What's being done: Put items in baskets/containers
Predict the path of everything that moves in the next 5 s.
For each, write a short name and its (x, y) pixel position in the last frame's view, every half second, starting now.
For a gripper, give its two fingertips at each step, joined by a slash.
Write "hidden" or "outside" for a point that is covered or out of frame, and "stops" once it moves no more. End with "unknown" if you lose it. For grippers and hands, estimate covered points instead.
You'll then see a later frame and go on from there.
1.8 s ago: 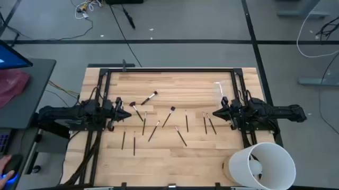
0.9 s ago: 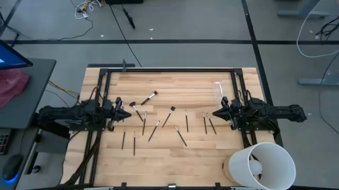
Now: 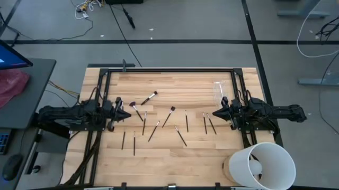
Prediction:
thick makeup brush: (149, 98) (149, 98) (149, 98) (149, 98) (149, 98) (148, 98) (154, 100) (157, 100) (160, 99) (162, 100) (163, 102)
robot's left gripper: (131, 116)/(131, 116) (135, 104)/(135, 104) (141, 96)/(142, 97) (142, 89)/(147, 96) (148, 93)/(152, 98) (147, 98)/(148, 101) (155, 99)/(155, 100) (161, 98)/(161, 99) (162, 98)/(162, 100) (162, 98)/(162, 99) (164, 100)/(164, 101)
robot's right gripper: (213, 114)/(213, 114) (213, 114)/(213, 114) (213, 114)/(213, 114) (213, 114)/(213, 114) (213, 114)/(213, 114) (213, 114)/(213, 114) (213, 114)/(213, 114) (216, 111)/(215, 110) (223, 91)/(223, 90) (197, 96)/(197, 96) (175, 104)/(176, 100)

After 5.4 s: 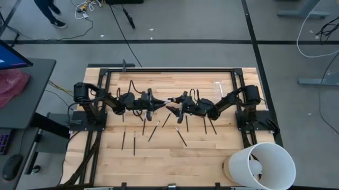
thick makeup brush: (164, 103) (166, 103) (172, 102) hidden (222, 87) (222, 87) (221, 85) (220, 84) stops
robot's right gripper: (166, 106)/(168, 99) (165, 104)/(166, 103) (179, 94)/(180, 94) (210, 78)/(211, 77) (221, 74)/(222, 74) (220, 77)/(221, 77) (220, 77)/(222, 77) (221, 76)/(225, 76) (220, 73)/(226, 72) (212, 81)/(216, 80) (198, 101)/(198, 101)

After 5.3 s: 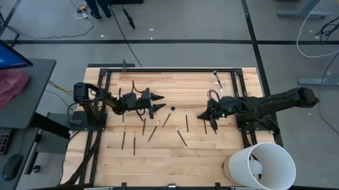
thin makeup brush: (211, 123) (211, 123) (211, 123) (211, 123) (212, 123) hidden hidden hidden (192, 108) stops
robot's left gripper: (165, 97)/(166, 104) (165, 97)/(166, 104) (165, 97)/(166, 104) (164, 97)/(166, 103) (164, 97)/(166, 103) (167, 100)/(168, 107) (173, 103)/(174, 111) (179, 104)/(179, 111) (195, 105)/(193, 113) (195, 109)/(194, 112) (194, 112)/(194, 113)
robot's right gripper: (198, 119)/(198, 119) (211, 126)/(211, 125) (207, 122)/(211, 118) (208, 118)/(211, 115) (211, 117)/(211, 117) (205, 116)/(205, 116) (200, 109)/(200, 109) (202, 104)/(202, 104) (190, 107)/(190, 107) stops

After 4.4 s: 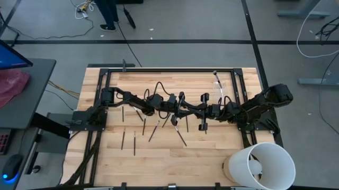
thin makeup brush: (191, 108) (191, 108) (191, 110) (192, 112) (192, 112) (202, 103) (214, 94) (219, 95) (224, 96) stops
robot's right gripper: (188, 108)/(188, 108) (188, 109)/(188, 107) (194, 115)/(195, 109) (192, 111)/(194, 107) (190, 110)/(190, 110) (197, 102)/(197, 102) (221, 87)/(221, 87) (225, 89)/(226, 89) (226, 92)/(226, 92) (224, 92)/(228, 91) (226, 85)/(228, 84)

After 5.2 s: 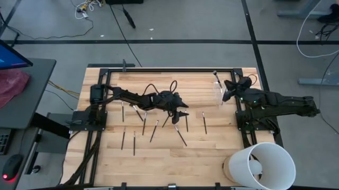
flat wide-headed makeup brush: (168, 117) (168, 117) (168, 117) (168, 117) (168, 115) (168, 113) (167, 112) (167, 112) (166, 111) (167, 111) (174, 108)
robot's left gripper: (188, 107)/(189, 114) (168, 100)/(170, 107) (159, 109)/(161, 116) (166, 113)/(169, 120) (168, 112)/(170, 115) (169, 112)/(169, 112) (168, 111)/(168, 111) (167, 109)/(169, 113) (166, 112)/(166, 113) (169, 111)/(169, 111) (175, 108)/(175, 108)
robot's right gripper: (224, 81)/(225, 81) (205, 86)/(205, 86) (185, 102)/(185, 102) (181, 113)/(182, 109) (180, 118)/(182, 115) (181, 119)/(182, 116) (182, 119)/(183, 116) (182, 119)/(183, 116) (182, 119)/(183, 116) (182, 122)/(182, 119) (180, 118)/(182, 114)

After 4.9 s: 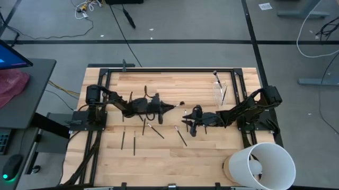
flat wide-headed makeup brush: (174, 107) (175, 109) (176, 111) (177, 111) (194, 96) (215, 83) (220, 86) (220, 88) stops
robot's right gripper: (181, 120)/(182, 117) (179, 111)/(180, 106) (176, 110)/(177, 108) (176, 111)/(176, 110) (193, 94)/(193, 94) (215, 76)/(216, 76) (223, 78)/(223, 78) (223, 80)/(224, 80) (221, 80)/(226, 79) (212, 77)/(216, 75) (190, 96)/(191, 93)

